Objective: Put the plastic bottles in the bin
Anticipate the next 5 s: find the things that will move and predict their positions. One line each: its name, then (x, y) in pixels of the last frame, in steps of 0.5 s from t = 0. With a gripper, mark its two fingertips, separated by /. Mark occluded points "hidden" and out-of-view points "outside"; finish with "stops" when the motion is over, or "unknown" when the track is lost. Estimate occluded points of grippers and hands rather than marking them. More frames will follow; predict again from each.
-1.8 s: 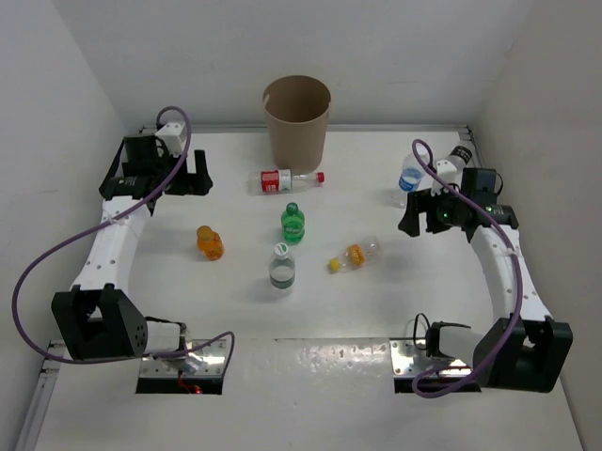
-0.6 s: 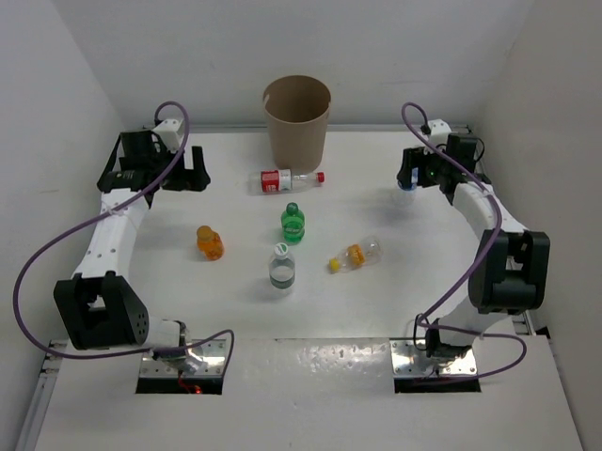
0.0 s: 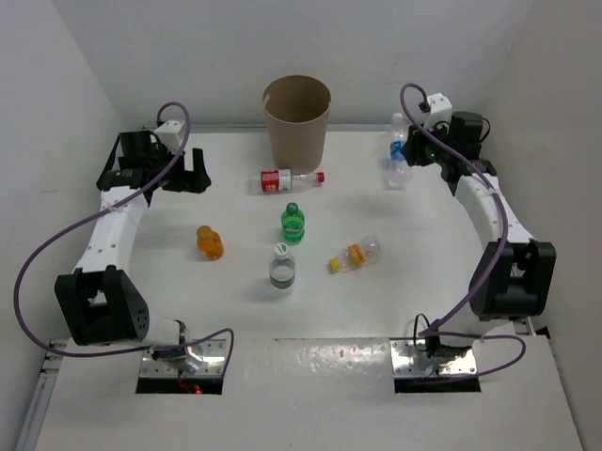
clear bottle with blue label: (398, 152) (406, 153) (413, 154) (418, 158) (422, 167) (417, 185) (408, 194) (403, 191) (396, 146) (357, 52) (310, 80)
robot's left gripper: (180, 177)/(209, 181) (180, 178)/(210, 182) (177, 180)/(207, 183) (176, 180)/(206, 184) (176, 181)/(206, 184) (178, 188)/(208, 192) (181, 189)/(210, 193) (181, 190)/(210, 194) (181, 185)/(210, 191) (188, 172)/(216, 182) (192, 179)/(219, 189)
robot's right gripper: (402, 149)/(415, 145) (392, 130)/(417, 127) (391, 149)/(414, 147) (402, 153)/(426, 152) (413, 169)/(430, 168) (407, 203)/(436, 200) (404, 197)/(431, 188) (398, 191)/(414, 184) (381, 167)/(395, 164) (354, 18)/(369, 16) (296, 76)/(310, 70)

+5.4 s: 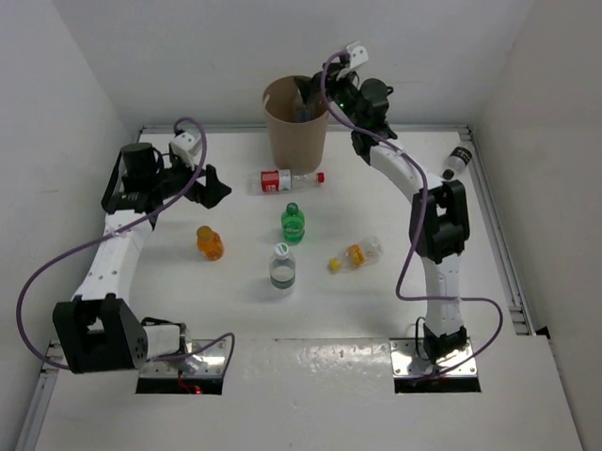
clear bottle with blue label: (303, 108) (295, 117) (296, 118) (296, 118) hidden (302, 118) (307, 118) stops
clear bottle with white and green cap: (282, 269) (282, 269) (282, 269) (285, 257) (301, 92) (294, 89) (294, 126) hidden hidden hidden hidden
clear bottle with yellow cap: (357, 255) (357, 255) (357, 255) (357, 255) (357, 255) (357, 255) (357, 255) (357, 255) (357, 255) (353, 221) (330, 160)
robot's left gripper: (208, 172)/(231, 188) (238, 221)/(242, 258) (280, 239)/(278, 276) (294, 255)/(293, 271) (292, 62)/(305, 80) (277, 75)/(290, 83) (270, 76)/(295, 95) (266, 174)/(280, 201) (256, 173)/(274, 199) (238, 165)/(259, 187) (230, 155)/(253, 173)
robot's right gripper: (297, 76)/(323, 63) (370, 97)/(400, 84) (399, 165)/(428, 160) (403, 182)/(431, 178) (395, 195)/(420, 190) (378, 198)/(401, 187) (347, 190)/(368, 174) (363, 250)/(370, 222) (355, 270)/(349, 241) (358, 257)/(353, 240) (339, 70)/(355, 55)

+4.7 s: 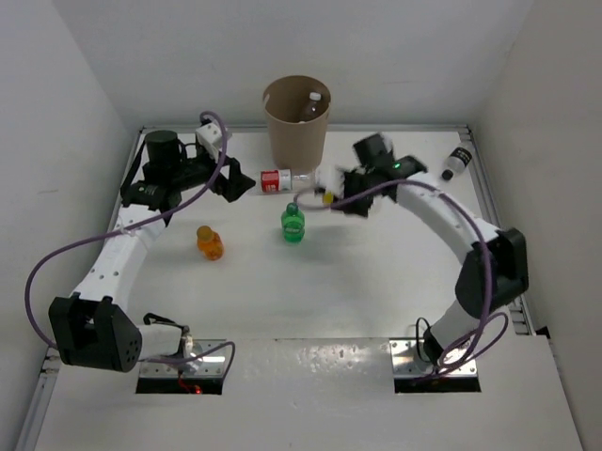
clear bottle with yellow cap: (349, 195) (318, 137) (286, 98) (293, 111) (298, 123) stops
small orange bottle: (210, 243) (210, 243) (210, 243) (210, 243) (210, 243) (214, 232) (244, 175) (275, 115) hidden hidden hidden
clear bottle with black label: (458, 160) (458, 160) (458, 160) (458, 160) (458, 160) (458, 160) (458, 160) (458, 160) (458, 160) (458, 159) (445, 157)
robot's left gripper: (233, 161)/(255, 181) (227, 160)/(249, 176) (163, 181)/(193, 190) (178, 247)/(196, 270) (194, 238)/(210, 260) (208, 223)/(217, 236) (221, 97)/(235, 113) (279, 67)/(295, 80) (271, 68)/(299, 87) (275, 56)/(308, 84) (254, 91)/(285, 118)
robot's right gripper: (346, 212)/(347, 193) (321, 52)/(337, 40) (280, 94)/(301, 80) (306, 84)/(331, 68) (386, 114)/(415, 103) (413, 139)/(442, 133) (435, 159)/(465, 159) (453, 160)/(480, 165) (464, 148)/(490, 155) (444, 152)/(470, 160) (448, 165)/(460, 168)

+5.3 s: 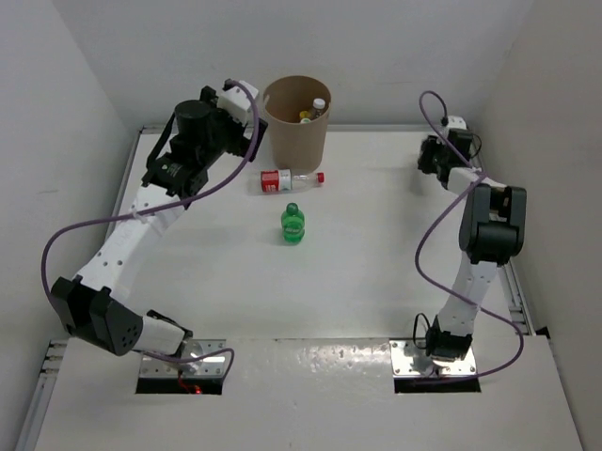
clear bottle with black label: (431, 155) (350, 69) (307, 81) (284, 109) (283, 114) stops
clear bottle with red label: (286, 180) (286, 180) (286, 180) (286, 180) (287, 182) (287, 180) (288, 102) (294, 51) (300, 70) (307, 93) (307, 93)
robot's left gripper: (227, 111)/(260, 132) (209, 133)/(242, 145) (222, 143)/(250, 155) (246, 151)/(260, 175) (272, 166)/(277, 192) (269, 186)/(271, 198) (260, 90)/(269, 107) (285, 76)/(296, 85) (277, 62)/(302, 79) (244, 110)/(262, 142) (290, 213)/(294, 243)
robot's right gripper: (420, 159)/(431, 161) (333, 65)/(345, 57) (287, 104)/(302, 92) (304, 85)/(331, 69) (409, 87)/(444, 79) (412, 109)/(443, 104) (410, 121)/(440, 114) (411, 127)/(441, 122) (408, 131)/(438, 127) (402, 144)/(430, 137) (393, 168)/(419, 161)

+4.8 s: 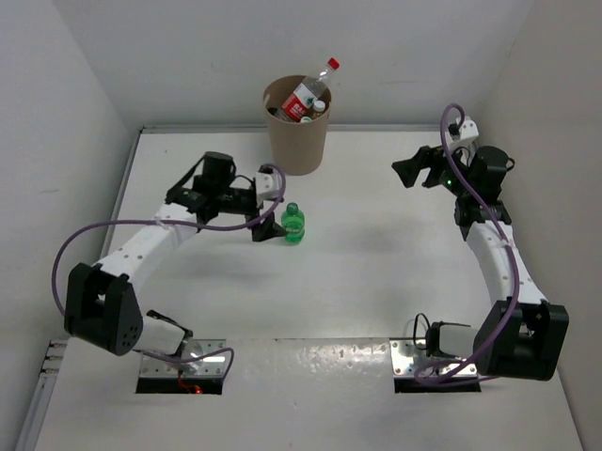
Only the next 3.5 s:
green bottle: (293, 224) (293, 224) (293, 224) (284, 148) (271, 52) (284, 95) (280, 95) (278, 95)
robot's left gripper: (285, 201)/(288, 233) (293, 200)/(301, 230) (299, 209)/(303, 222) (292, 162)/(299, 173) (263, 33)/(279, 45) (274, 74)/(300, 93) (249, 30)/(284, 48) (181, 129)/(217, 130)
robot's right gripper: (394, 163)/(420, 156) (392, 173)/(417, 166) (391, 174)/(415, 167) (391, 175)/(414, 168) (387, 175)/(410, 168) (387, 176)/(410, 168) (387, 173)/(412, 165) (408, 177)/(438, 176)

